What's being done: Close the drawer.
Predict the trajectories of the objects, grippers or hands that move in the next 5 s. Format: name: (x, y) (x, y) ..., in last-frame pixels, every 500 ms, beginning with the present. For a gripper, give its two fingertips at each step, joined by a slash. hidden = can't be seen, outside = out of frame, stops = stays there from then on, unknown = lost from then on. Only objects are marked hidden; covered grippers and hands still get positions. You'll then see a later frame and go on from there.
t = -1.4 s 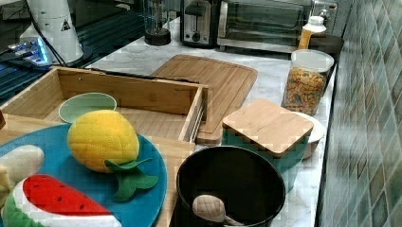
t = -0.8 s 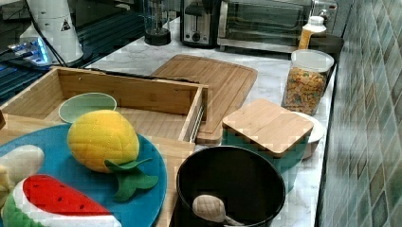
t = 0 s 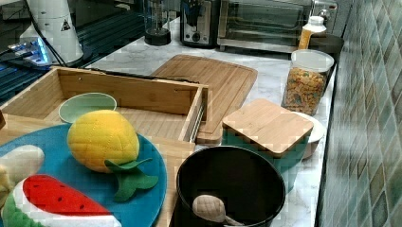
wooden drawer: (110, 108) (110, 108) (110, 108) (110, 108) (110, 108) (110, 108) (104, 114) (95, 123) (83, 138) (70, 153) (68, 156)
light green bowl: (88, 109) (88, 109) (88, 109) (88, 109) (88, 109) (88, 109) (80, 116) (73, 124) hidden hidden hidden
robot gripper: (190, 24)/(194, 26) (185, 22)/(189, 23) (177, 31)/(181, 31) (165, 55)/(168, 55) (152, 78)/(156, 79) (145, 80)/(149, 81) (139, 87)/(144, 87) (133, 96)/(138, 96) (122, 109)/(128, 110) (111, 123)/(118, 124) (108, 123)/(115, 124)

